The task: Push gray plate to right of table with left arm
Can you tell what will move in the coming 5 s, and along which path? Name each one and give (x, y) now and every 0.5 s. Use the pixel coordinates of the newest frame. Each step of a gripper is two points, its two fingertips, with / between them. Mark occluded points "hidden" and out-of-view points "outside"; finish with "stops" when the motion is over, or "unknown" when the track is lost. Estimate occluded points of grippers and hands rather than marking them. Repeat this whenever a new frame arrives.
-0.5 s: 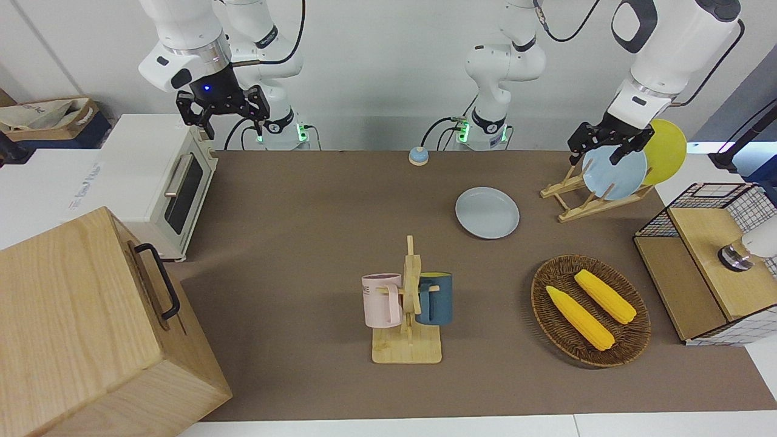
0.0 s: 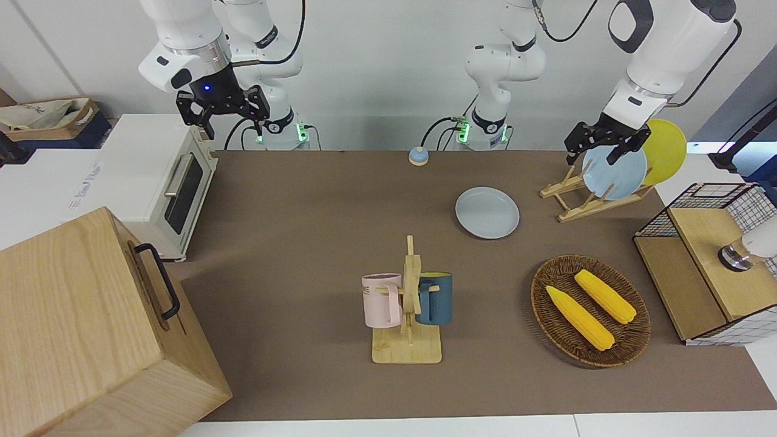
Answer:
gray plate: (487, 212) (487, 212) (487, 212) (487, 212) (487, 212) (487, 212) (487, 212) (487, 212) (487, 212) (470, 215) (442, 218)
robot's left gripper: (570, 161)/(607, 160) (568, 160)/(605, 160) (563, 160)/(599, 160) (544, 176)/(578, 177) (523, 189)/(554, 189) (510, 199)/(537, 199) (504, 202)/(530, 202) (501, 208)/(526, 208) (510, 210)/(516, 210) (504, 212)/(506, 212) (471, 217)/(472, 217)

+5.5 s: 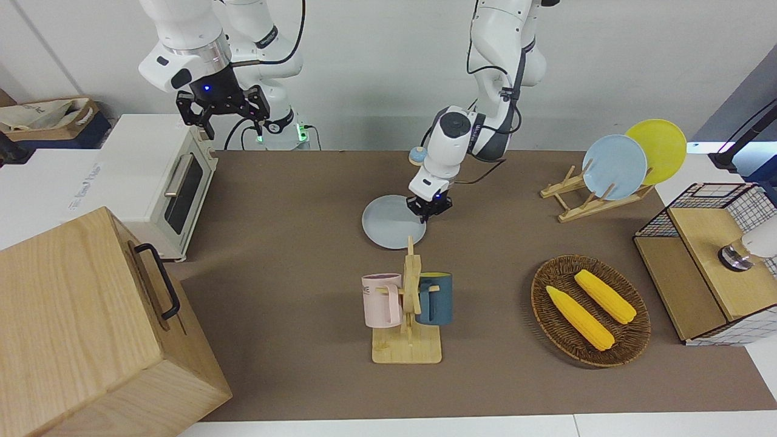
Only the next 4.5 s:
gray plate: (395, 222) (358, 223) (334, 222) (321, 220) (314, 220) stops
robot's left gripper: (422, 221)/(423, 221) (385, 221)/(386, 221) (356, 219)/(358, 219) (348, 218)/(349, 218) (343, 218)/(345, 218) (332, 219)/(354, 219) (349, 218)/(378, 218) (395, 211)/(426, 210) (447, 199)/(480, 198) (485, 193)/(521, 192)

